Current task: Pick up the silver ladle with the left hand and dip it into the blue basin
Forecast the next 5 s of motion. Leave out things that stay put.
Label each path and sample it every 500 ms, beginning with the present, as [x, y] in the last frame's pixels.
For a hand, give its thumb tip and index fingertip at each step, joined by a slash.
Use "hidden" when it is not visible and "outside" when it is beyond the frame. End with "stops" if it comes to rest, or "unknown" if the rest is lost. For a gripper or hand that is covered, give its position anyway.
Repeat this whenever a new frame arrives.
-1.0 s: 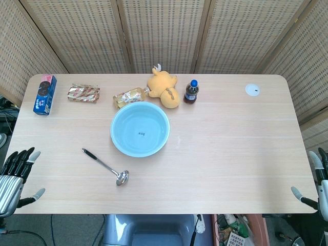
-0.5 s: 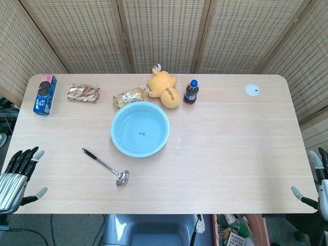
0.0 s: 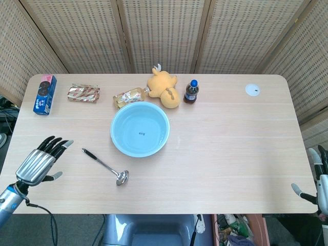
silver ladle with black handle: [108, 167] [108, 167] [108, 167] [108, 167] [108, 167] [108, 167] [108, 167] [108, 167] [110, 168] [113, 166] [117, 159]
left robot hand: [61, 173]/[73, 141] [76, 157]/[93, 135] [88, 156]/[96, 145] [90, 155]/[96, 149] [90, 156]/[95, 150] [90, 157]/[95, 152] [90, 157]/[94, 152] [91, 157]/[94, 153] [92, 156]/[95, 152] [95, 153]/[97, 150] [97, 145]/[99, 142]

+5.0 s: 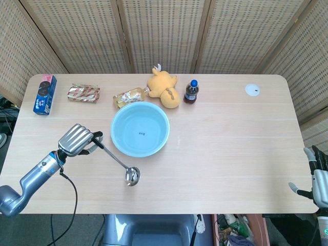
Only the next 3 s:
silver ladle with black handle: [117, 159] [124, 131] [124, 122] [129, 123] [133, 124] [134, 121] [135, 119]
left robot hand: [97, 145]/[99, 142] [104, 117]/[105, 114] [107, 110]/[109, 107] [116, 113]/[119, 111] [121, 115]/[124, 112] [123, 113]/[126, 110] [121, 108]/[124, 105]
right robot hand: [289, 183]/[304, 148] [292, 182]/[309, 148] [294, 181]/[311, 147] stops

